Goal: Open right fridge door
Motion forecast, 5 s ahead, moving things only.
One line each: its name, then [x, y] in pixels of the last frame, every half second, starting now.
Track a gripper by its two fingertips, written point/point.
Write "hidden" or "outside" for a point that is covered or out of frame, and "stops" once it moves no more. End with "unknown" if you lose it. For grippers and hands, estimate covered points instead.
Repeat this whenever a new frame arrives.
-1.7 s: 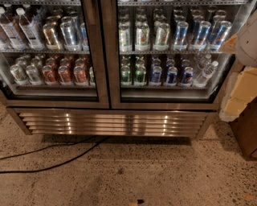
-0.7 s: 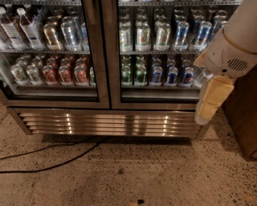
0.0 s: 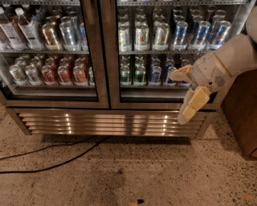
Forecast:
steel-framed glass fridge door: [175, 51] [175, 51] [175, 51] [175, 51] [175, 51] [175, 51] [175, 51] [173, 53] [171, 55] stops
robot gripper: [169, 76]/[181, 122] [184, 69]/[195, 114] [189, 65]/[201, 111] [185, 61]/[197, 106] [173, 51]/[184, 97] [164, 50]/[177, 96] [155, 45]/[170, 95] [154, 40]/[169, 92] [154, 36]/[168, 88] [154, 33]/[166, 85] [155, 31]/[161, 85]

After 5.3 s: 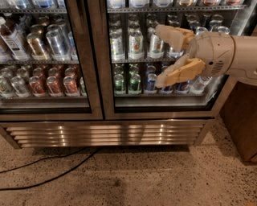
steel-framed glass fridge door: [169, 56] [169, 56] [178, 61] [186, 68] [187, 74] [187, 76] [187, 78] [187, 78] [187, 78] [205, 86] [205, 86]
robot gripper: [156, 30]/[157, 85] [157, 29]/[156, 82] [156, 28]/[154, 81] [155, 29]/[153, 82] [155, 29]/[153, 82] [156, 34]/[153, 89] [158, 39]/[152, 96] [155, 37]/[151, 95] [151, 34]/[157, 93] [157, 32]/[156, 90] [157, 32]/[150, 84]

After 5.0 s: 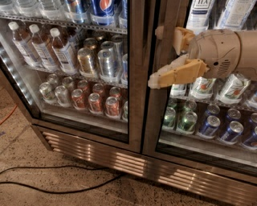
steel-framed glass fridge door: [205, 86] [205, 86] [205, 86] [202, 86] [201, 85] [187, 79] [184, 72] [184, 73] [184, 73] [184, 73] [153, 72]
robot gripper: [157, 32]/[150, 84] [155, 33]/[144, 66] [155, 33]/[145, 54] [147, 39]/[144, 53] [142, 48]/[143, 52] [142, 52]/[142, 56] [141, 54]/[141, 57] [140, 62]/[140, 65] [138, 86]/[138, 89] [131, 108]/[131, 112] [129, 114]/[129, 118]

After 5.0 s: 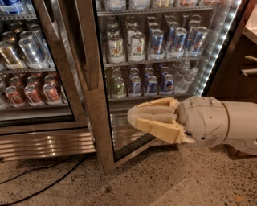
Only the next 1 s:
steel-framed glass fridge door: [153, 72] [119, 75] [153, 78]

